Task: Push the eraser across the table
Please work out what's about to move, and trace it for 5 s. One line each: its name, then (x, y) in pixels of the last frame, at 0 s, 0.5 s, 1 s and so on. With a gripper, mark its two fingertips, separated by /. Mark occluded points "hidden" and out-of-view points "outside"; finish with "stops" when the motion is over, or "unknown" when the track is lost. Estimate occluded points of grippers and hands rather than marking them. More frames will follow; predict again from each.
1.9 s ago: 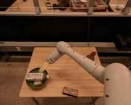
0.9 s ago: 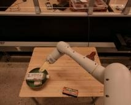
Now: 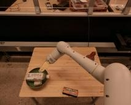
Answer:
robot's right gripper: (44, 63)/(40, 72) (50, 68)/(46, 77) (58, 82)/(54, 93) (64, 95)/(63, 99) (72, 103)/(71, 104) (71, 101)/(70, 101) (68, 96)/(67, 97) (68, 94)/(67, 95) (67, 99)/(66, 99) (68, 99)/(68, 100) (70, 99)/(69, 99)

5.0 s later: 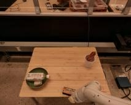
orange and black eraser: (70, 92) (70, 91) (70, 90) (70, 89) (70, 89) (70, 87) (71, 85) (71, 82) (72, 80) (72, 76) (72, 75)
robot's right gripper: (70, 99)/(69, 99) (69, 95)/(69, 96) (68, 93)/(67, 94) (69, 96)/(68, 96) (69, 96)/(69, 96) (71, 91)/(70, 92) (71, 89)/(71, 89) (72, 86)/(71, 87) (72, 83)/(71, 83) (72, 77)/(72, 78) (72, 74)/(72, 74)

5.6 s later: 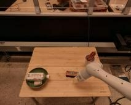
orange and black eraser: (72, 74) (72, 74) (72, 74) (69, 71) (65, 67) (63, 65) (62, 64) stops
robot's right gripper: (74, 80)/(73, 81) (76, 82)/(75, 82) (76, 77)/(75, 77) (73, 73)/(72, 73) (68, 69)/(67, 69) (65, 63)/(64, 64) (62, 62)/(62, 62) (67, 62)/(67, 62) (67, 62)/(66, 62) (67, 62)/(66, 62) (65, 63)/(64, 63)

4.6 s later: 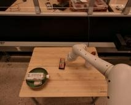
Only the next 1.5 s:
orange and black eraser: (62, 64) (61, 64) (58, 64) (51, 65)
robot's right gripper: (66, 62)/(66, 62) (64, 63)/(64, 63) (61, 64)/(60, 63) (53, 64)/(52, 64)

